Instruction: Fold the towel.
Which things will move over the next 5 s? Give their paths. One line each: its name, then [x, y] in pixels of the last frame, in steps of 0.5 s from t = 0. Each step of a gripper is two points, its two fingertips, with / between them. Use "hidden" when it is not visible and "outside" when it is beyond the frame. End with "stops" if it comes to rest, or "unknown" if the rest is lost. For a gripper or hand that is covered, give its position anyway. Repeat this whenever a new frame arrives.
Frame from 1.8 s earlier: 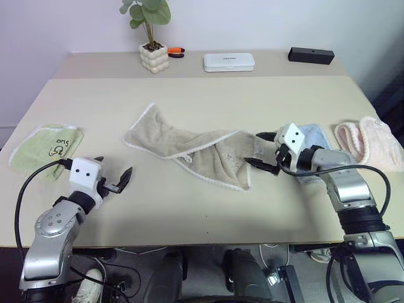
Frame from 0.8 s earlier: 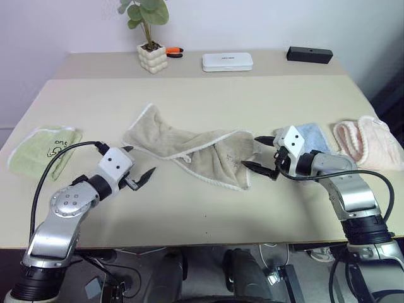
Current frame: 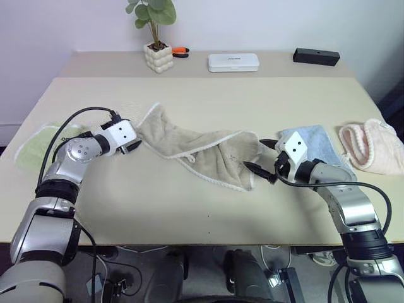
beige towel: [193, 150] [193, 150] [189, 152] [186, 154] [193, 147] [172, 98] [164, 126] [173, 164] [179, 160] stops
left gripper: [130, 121]/[141, 141] [129, 141]/[131, 145] [125, 158]/[127, 161] [121, 174]/[123, 177] [115, 158]/[118, 161] [72, 86]/[75, 89] [61, 133]/[64, 136] [76, 181]/[78, 184] [103, 140]/[106, 142] [98, 138]/[112, 148] [153, 156]/[165, 172]
right gripper: [259, 140]/[243, 162] [259, 134]/[242, 156] [255, 131]/[241, 147] [251, 128]/[239, 139] [252, 114]/[247, 119] [256, 70]/[255, 73] [261, 118]/[259, 122] [263, 157]/[260, 162] [254, 143]/[251, 147] [253, 136]/[245, 151] [251, 163]/[240, 171]

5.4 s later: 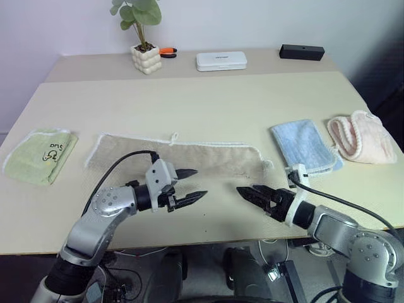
beige towel: [177, 157] [177, 157] [177, 157] [177, 157] [189, 156] [199, 157] [184, 160] [180, 160] [180, 160] [182, 160] [178, 157]
left gripper: [198, 171]/[208, 191] [197, 171]/[207, 191] [197, 170]/[207, 190] [196, 170]/[207, 189] [195, 169]/[206, 189] [196, 172]/[206, 191] [193, 172]/[204, 190] [178, 170]/[191, 185] [149, 175]/[168, 182] [125, 172]/[142, 170] [122, 156]/[125, 151]
right gripper: [250, 186]/[236, 187] [247, 179]/[239, 174] [252, 172]/[242, 161] [257, 166]/[246, 148] [270, 155]/[268, 150] [259, 151]/[256, 150] [216, 158]/[211, 165] [215, 155]/[209, 164] [209, 145]/[203, 159] [203, 127]/[195, 160] [198, 137]/[191, 173]

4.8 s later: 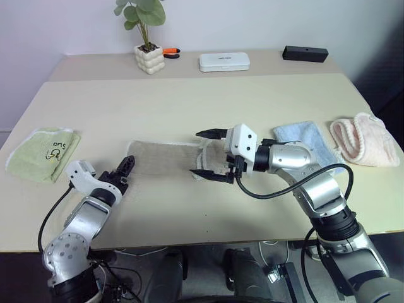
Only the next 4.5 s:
beige towel: [184, 159] [169, 155] [165, 145] [171, 154] [172, 156] [172, 158] [169, 159] [171, 159] [227, 147] [296, 132]
left gripper: [128, 162]/[132, 156] [114, 146]/[116, 144] [165, 134]/[168, 136] [176, 150]/[179, 152] [164, 149]/[166, 151] [155, 150]/[157, 151] [129, 140]/[132, 142] [145, 153]/[146, 156] [162, 149]/[163, 152] [182, 144]/[184, 146]
right gripper: [196, 134]/[189, 170] [201, 143]/[194, 177] [208, 146]/[201, 178] [202, 147]/[195, 170] [192, 150]/[187, 162] [182, 156]/[180, 158] [208, 139]/[190, 155] [184, 160]/[181, 160] [233, 150]/[231, 148] [300, 136]/[297, 133]

